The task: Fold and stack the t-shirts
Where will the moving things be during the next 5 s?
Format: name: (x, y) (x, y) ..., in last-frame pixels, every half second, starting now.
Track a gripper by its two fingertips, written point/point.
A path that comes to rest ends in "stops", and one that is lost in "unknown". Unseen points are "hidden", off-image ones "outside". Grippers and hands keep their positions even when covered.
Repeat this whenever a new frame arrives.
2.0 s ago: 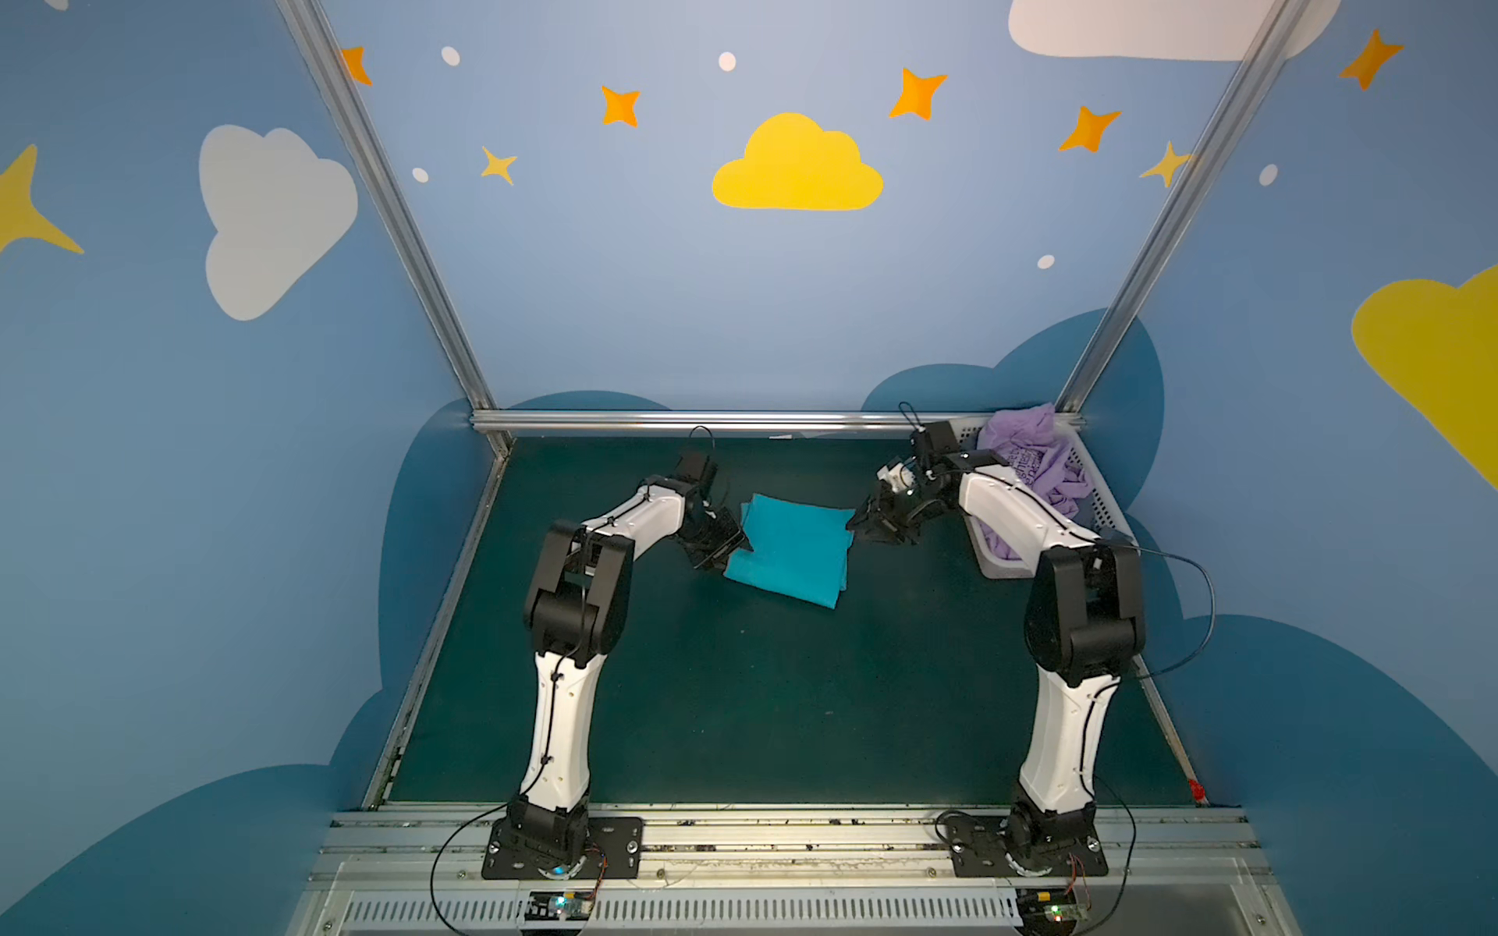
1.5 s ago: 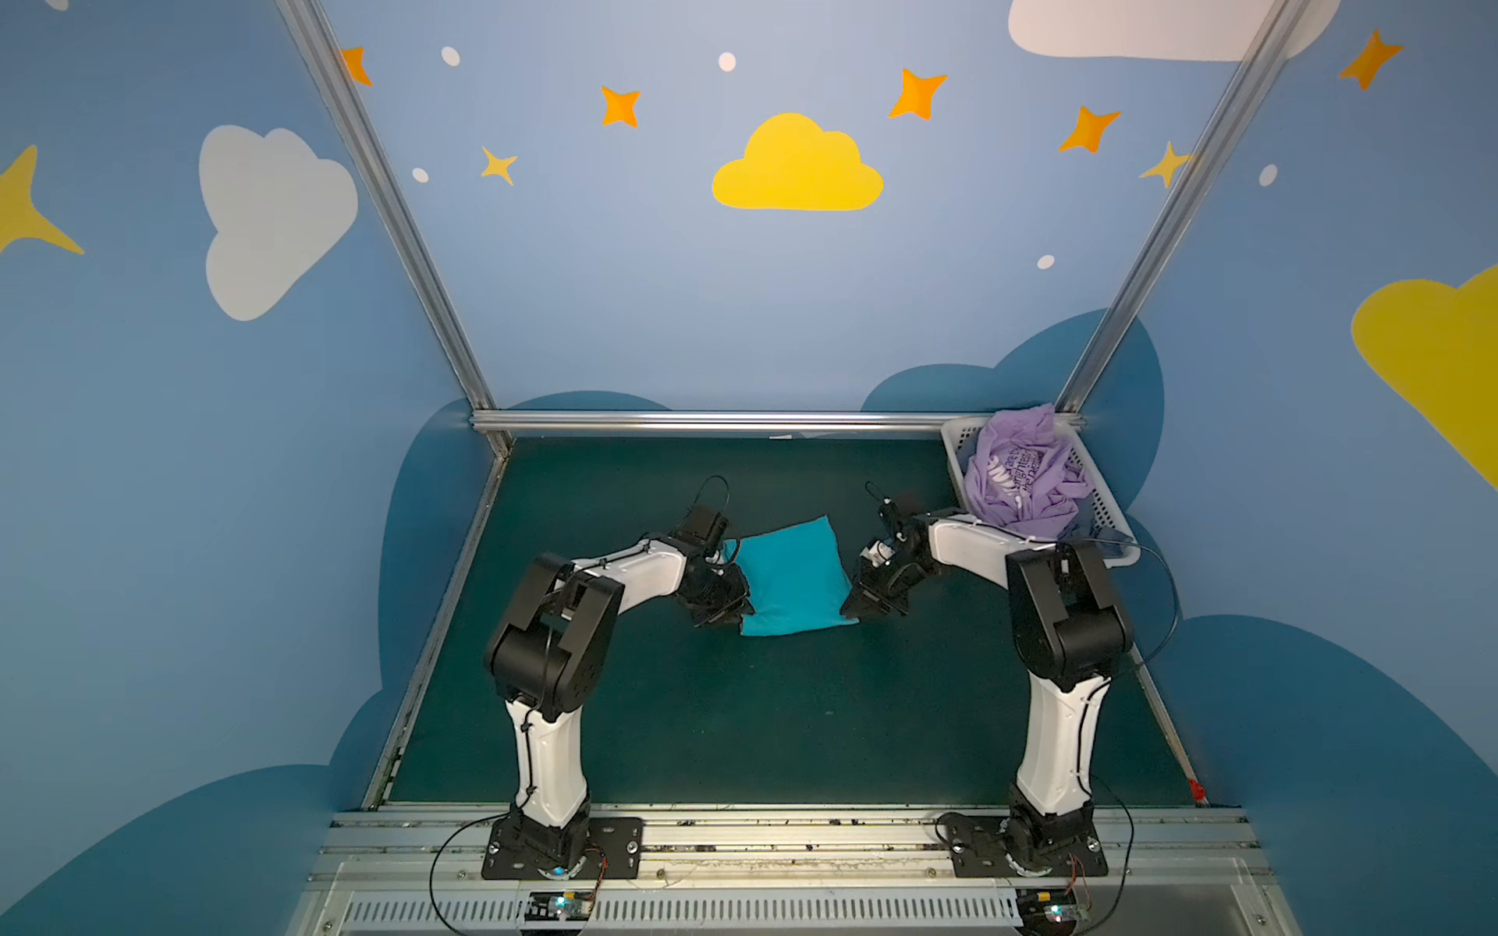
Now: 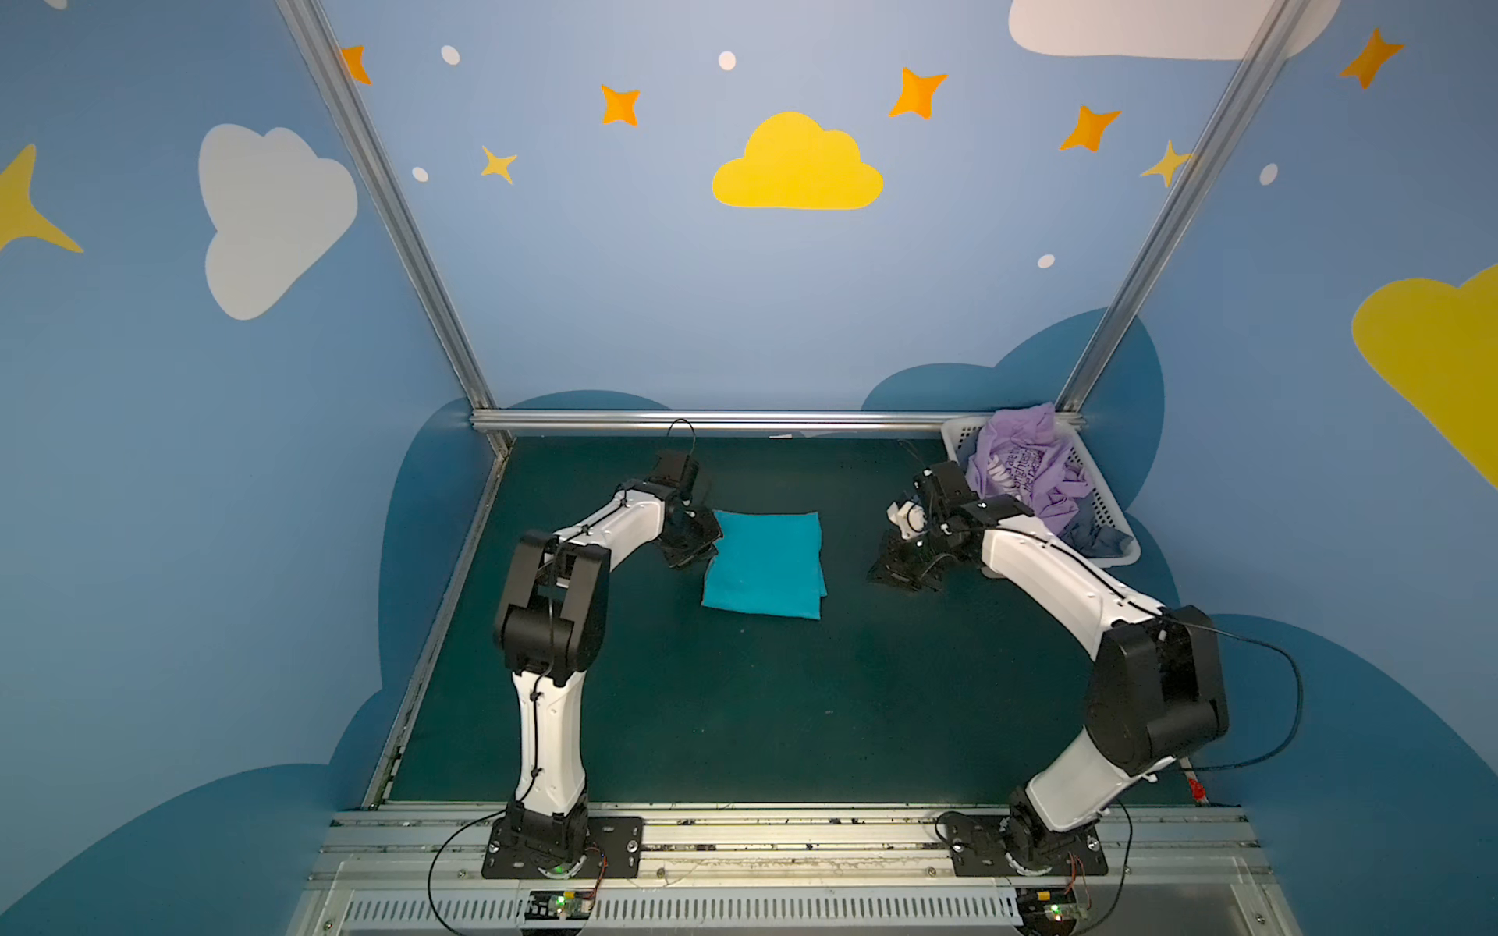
folded teal t-shirt: (765, 564) (747, 557) (738, 551) (683, 524) (596, 500) (588, 503) (588, 503) (578, 505) stops
left gripper: (705, 562)/(719, 545) (688, 573)/(707, 555) (680, 573)/(700, 558) (636, 534)/(658, 520) (577, 484)/(596, 474) (628, 489)/(648, 477) (688, 505)/(707, 495) (650, 515)/(666, 507) (638, 520)/(655, 513) stops
right gripper: (871, 573)/(892, 585) (896, 578)/(915, 590) (926, 593)/(942, 609) (956, 605)/(963, 627) (951, 594)/(956, 619) (946, 592)/(951, 618) (942, 593)/(947, 618) stops

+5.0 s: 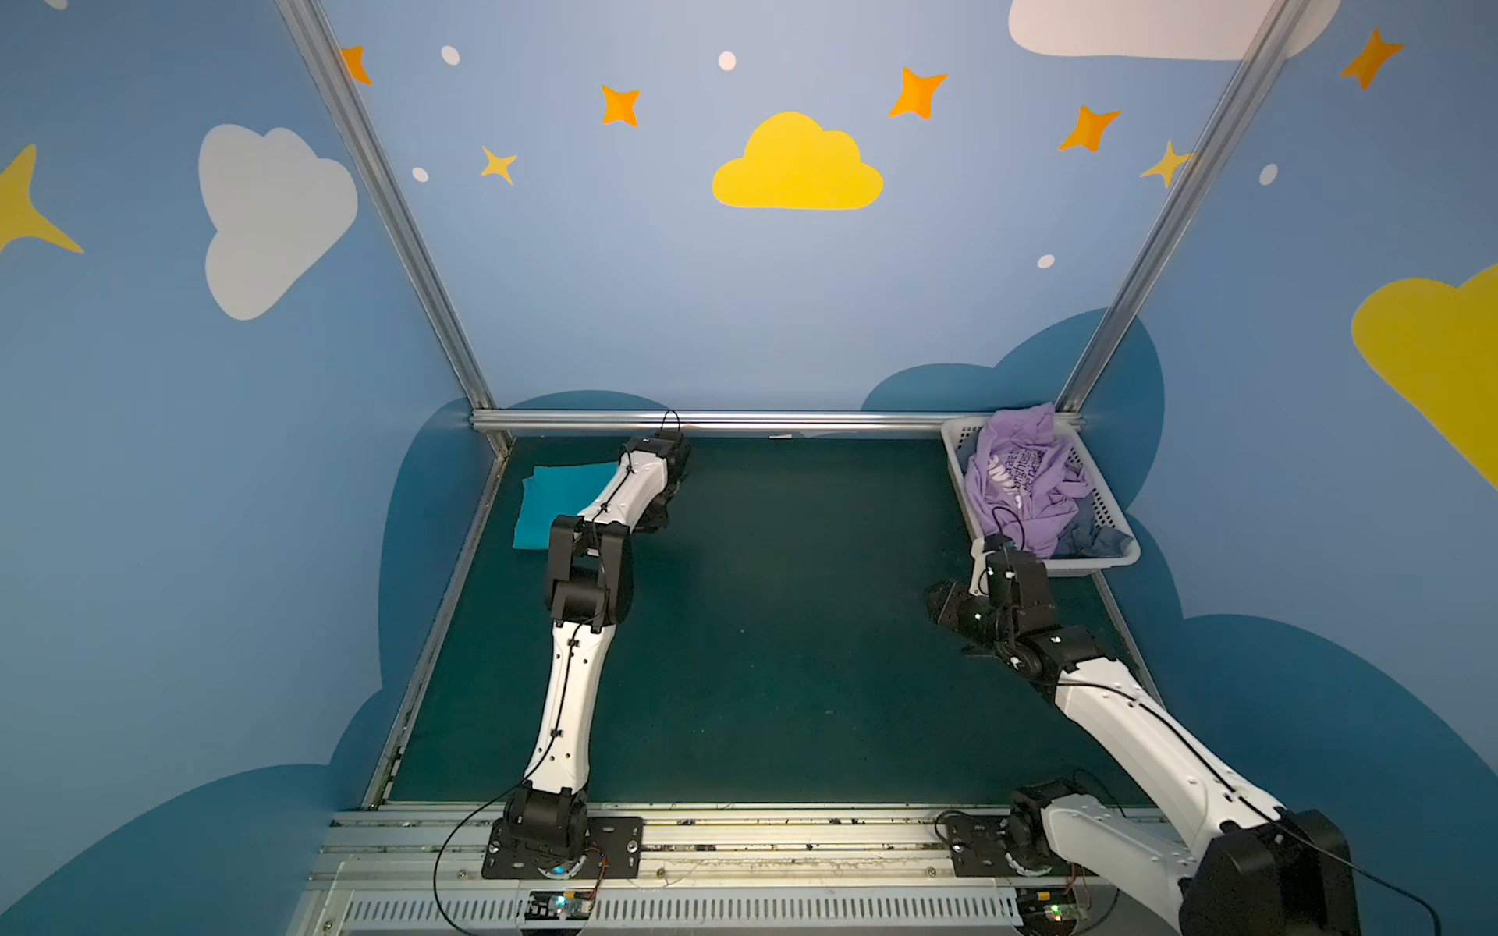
left gripper: (641, 529)/(660, 524) (627, 515)/(648, 508) (625, 519)/(646, 510) (602, 510)/(620, 498) (600, 505)/(620, 496) (623, 500)/(650, 491) (574, 572)/(605, 566) (520, 622)/(538, 622) (536, 597)/(557, 594) stops
right gripper: (932, 594)/(939, 618) (925, 594)/(934, 618) (922, 587)/(932, 611) (915, 585)/(925, 606) (916, 578)/(927, 597) (946, 584)/(954, 605) (979, 612)/(986, 633) (960, 639)/(964, 660) (943, 583)/(946, 606) stops

